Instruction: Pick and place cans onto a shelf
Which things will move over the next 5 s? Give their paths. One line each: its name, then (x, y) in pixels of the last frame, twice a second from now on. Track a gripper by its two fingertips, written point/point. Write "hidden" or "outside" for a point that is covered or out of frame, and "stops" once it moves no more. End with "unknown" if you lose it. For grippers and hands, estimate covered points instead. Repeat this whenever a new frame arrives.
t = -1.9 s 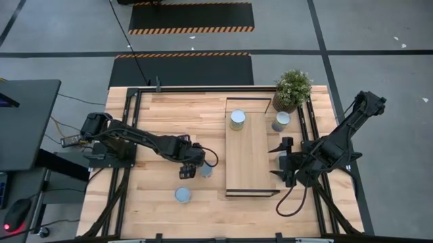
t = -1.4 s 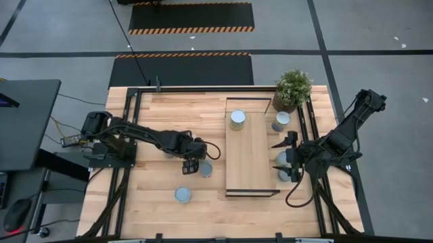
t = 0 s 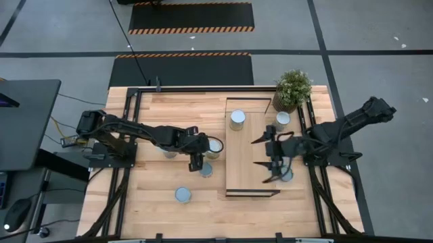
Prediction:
green can with silver lid: (214, 148) (213, 149) (213, 149) (212, 149) (212, 149) (213, 148) (222, 144) (236, 140) (251, 136) (257, 133) (257, 130)
robot's left gripper: (204, 146)/(205, 156) (207, 147)/(208, 154) (204, 146)/(204, 154) (195, 141)/(196, 149) (192, 135)/(192, 142) stops
robot's right gripper: (254, 162)/(252, 143) (238, 159)/(236, 141) (219, 156)/(217, 138) (210, 155)/(208, 137) (206, 157)/(205, 140) (209, 156)/(209, 138) (211, 154)/(211, 140) (229, 154)/(227, 138) (251, 145)/(251, 131) (254, 140)/(254, 125) (261, 133)/(264, 116)

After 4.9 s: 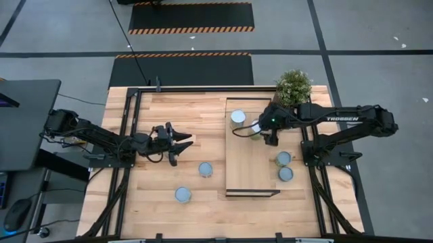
robot's right gripper: (260, 134)/(263, 118) (261, 129)/(265, 113) (247, 134)/(248, 117) (236, 128)/(235, 111) (236, 127)/(235, 111) (238, 130)/(236, 113) (240, 129)/(238, 113) (238, 130)/(237, 114) (237, 130)/(237, 114) (237, 128)/(234, 112) (234, 124)/(233, 108)

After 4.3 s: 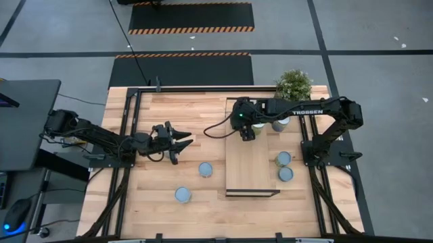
robot's right gripper: (238, 129)/(235, 113) (236, 127)/(235, 111) (234, 125)/(233, 109) (237, 125)/(235, 109) (237, 124)/(238, 110) (234, 123)/(240, 111) (232, 124)/(239, 110) (232, 122)/(237, 106) (248, 132)/(251, 115) (260, 130)/(264, 114) (258, 126)/(261, 110)

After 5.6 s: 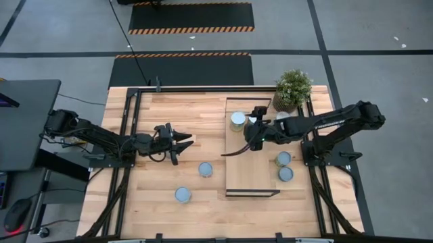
blue can with silver lid: (281, 122) (281, 122) (281, 122) (281, 122) hidden (281, 122) (281, 122) (281, 122) (281, 122) (280, 124) (275, 129)
robot's right gripper: (245, 132)/(247, 115) (240, 129)/(240, 115) (238, 126)/(239, 111) (247, 130)/(250, 113) (268, 127)/(276, 111) (275, 122)/(285, 110) (280, 124)/(290, 112) (278, 123)/(288, 111) (279, 127)/(286, 115) (280, 131)/(285, 119) (277, 134)/(281, 121)

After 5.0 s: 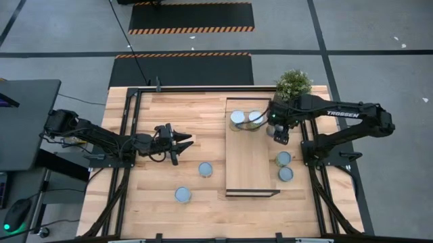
blue can with silver lid: (275, 129) (263, 142) (257, 144) (257, 140) (257, 138) stops
robot's left gripper: (192, 136)/(194, 142) (192, 136)/(194, 142) (192, 136)/(194, 142) (192, 136)/(194, 142) (192, 136)/(194, 142) (193, 148)/(192, 154) (197, 153)/(196, 160) (186, 138)/(189, 147) (172, 142)/(175, 154) (165, 153)/(170, 162) (153, 144)/(159, 154)
robot's right gripper: (277, 134)/(281, 121) (265, 148)/(266, 133) (260, 150)/(260, 135) (261, 147)/(262, 130) (261, 140)/(262, 123) (251, 144)/(253, 126) (257, 151)/(261, 132) (259, 153)/(260, 133) (259, 142)/(262, 121) (257, 146)/(260, 126) (256, 140)/(260, 120)

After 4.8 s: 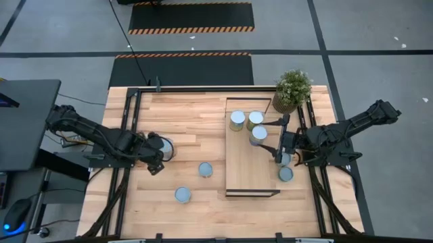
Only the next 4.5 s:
pale can with silver lid: (168, 149) (168, 149) (169, 146) (173, 147) (178, 149) (200, 146) (223, 142) (236, 140) stops
robot's left gripper: (154, 151)/(160, 159) (151, 147)/(157, 158) (157, 145)/(164, 157) (167, 141)/(173, 155) (173, 143)/(178, 155) (199, 132)/(203, 145) (227, 134)/(230, 147) (233, 131)/(236, 147) (232, 129)/(235, 146) (223, 127)/(225, 145)

